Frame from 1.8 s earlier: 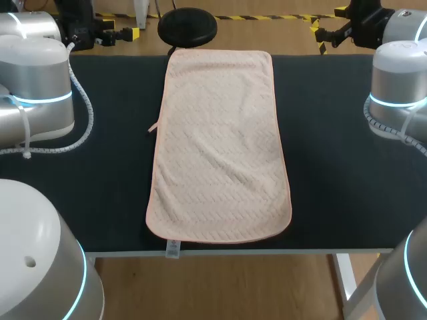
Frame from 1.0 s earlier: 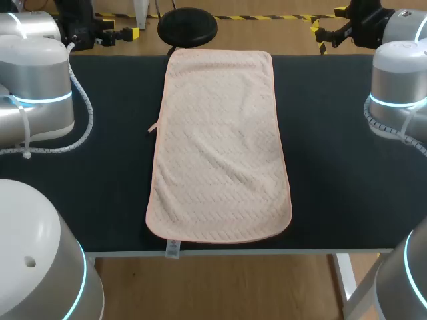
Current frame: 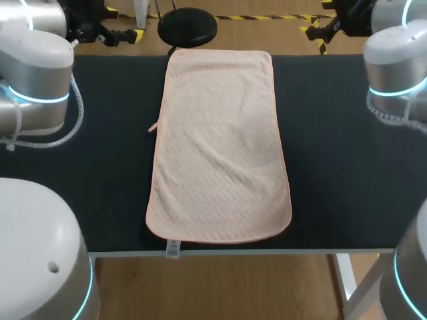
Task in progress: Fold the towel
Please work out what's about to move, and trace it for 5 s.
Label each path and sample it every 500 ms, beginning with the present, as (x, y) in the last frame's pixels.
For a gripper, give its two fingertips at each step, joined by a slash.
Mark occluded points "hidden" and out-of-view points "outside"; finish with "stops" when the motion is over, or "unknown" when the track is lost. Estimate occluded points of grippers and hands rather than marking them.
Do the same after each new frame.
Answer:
robot's left gripper: (121, 14)/(142, 32) (136, 31)/(150, 59) (144, 40)/(148, 69) (147, 48)/(149, 77) (151, 69)/(153, 97) (154, 87)/(154, 114) (162, 102)/(159, 127) (165, 115)/(161, 139) (167, 122)/(163, 144) (168, 120)/(163, 143) (169, 126)/(164, 149)
robot's right gripper: (300, 30)/(319, 7) (291, 44)/(302, 17) (296, 52)/(297, 26) (287, 62)/(287, 40) (282, 84)/(282, 64) (274, 97)/(275, 75) (270, 108)/(269, 85) (268, 121)/(266, 99) (268, 123)/(264, 103) (267, 123)/(263, 103) (266, 129)/(262, 109)

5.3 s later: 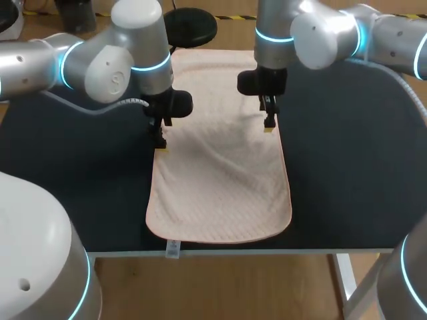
pink towel: (220, 148) (220, 148) (220, 148) (220, 148) (220, 147) (219, 145) (220, 136) (223, 117) (224, 86) (225, 51) (227, 35)
robot's left gripper: (171, 128)/(166, 151) (172, 131)/(167, 153) (173, 133)/(168, 154) (172, 137)/(169, 148) (172, 141)/(172, 142) (169, 130)/(169, 130) (170, 106)/(170, 107) (173, 70)/(173, 70) (176, 37)/(176, 37) (178, 0)/(178, 1) outside
robot's right gripper: (267, 134)/(263, 114) (265, 137)/(262, 118) (265, 140)/(262, 121) (266, 139)/(263, 124) (264, 132)/(264, 131) (265, 119)/(265, 119) (273, 96)/(272, 95) (276, 58)/(276, 57) (281, 19)/(281, 19) outside outside

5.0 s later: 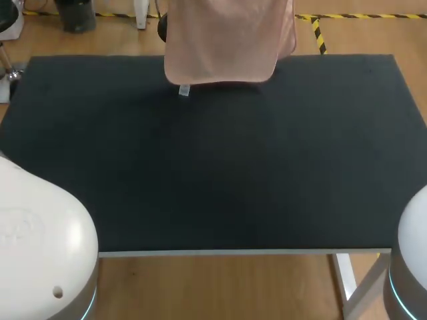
pink towel: (227, 35) (226, 32) (227, 39) (231, 50) (233, 65) (231, 88) (231, 97) (230, 101) (230, 98) stops
robot's left gripper: outside outside outside (177, 36)/(177, 37) (175, 63)/(175, 64) (171, 94)/(171, 94) (171, 117)/(170, 118) (165, 121)/(164, 122) (174, 91)/(174, 92) (175, 80)/(175, 81) (177, 83)/(177, 83)
robot's right gripper: outside outside outside outside (282, 29)/(282, 29) (279, 55)/(279, 55) (275, 78)/(274, 78) (276, 87)/(276, 87) (276, 65)/(276, 65) (274, 59)/(274, 58) (272, 61)/(272, 61)

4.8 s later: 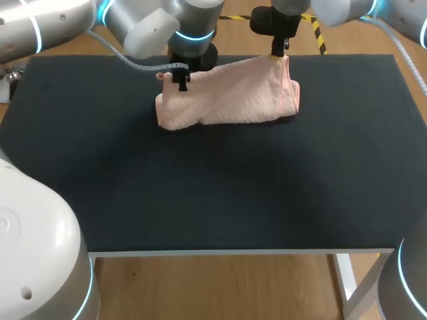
robot's left gripper: (177, 82)/(177, 82) (179, 78)/(180, 88) (178, 67)/(180, 93) (175, 68)/(177, 95) (175, 68)/(177, 95) (175, 68)/(177, 95) (178, 68)/(180, 96) (170, 63)/(177, 84) (137, 61)/(136, 81) (122, 65)/(125, 85) (120, 67)/(124, 87)
robot's right gripper: (273, 61)/(273, 60) (271, 64)/(272, 58) (271, 71)/(274, 49) (272, 72)/(275, 49) (272, 72)/(275, 49) (272, 72)/(275, 49) (272, 72)/(275, 49) (280, 61)/(277, 40) stops

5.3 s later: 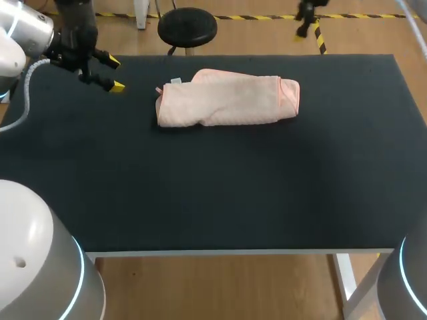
robot's right gripper: (294, 44)/(296, 24) (332, 39)/(339, 26) (330, 50)/(338, 47) (311, 62)/(321, 66) (312, 62)/(320, 70) (311, 66)/(317, 79) (302, 76)/(308, 89) (294, 83)/(300, 96) (287, 85)/(294, 98) (281, 87)/(287, 101) (271, 88)/(277, 102)

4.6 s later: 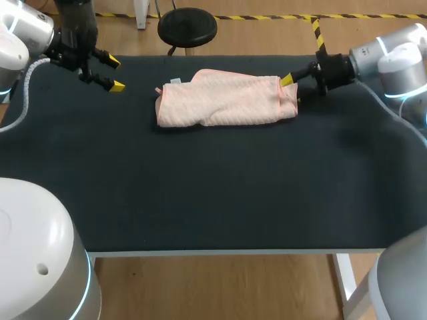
pink towel: (227, 99) (225, 99) (225, 99) (223, 98) (218, 94) (206, 93) (203, 95) (200, 98) stops
robot's right gripper: (279, 87)/(286, 101) (269, 88)/(275, 102) (265, 93)/(269, 102) (261, 91)/(262, 91) (244, 72)/(244, 73) (209, 67)/(209, 67) (200, 73)/(201, 73) (183, 85)/(184, 85) (175, 92)/(179, 90) (182, 77)/(189, 76) (214, 72)/(220, 72)

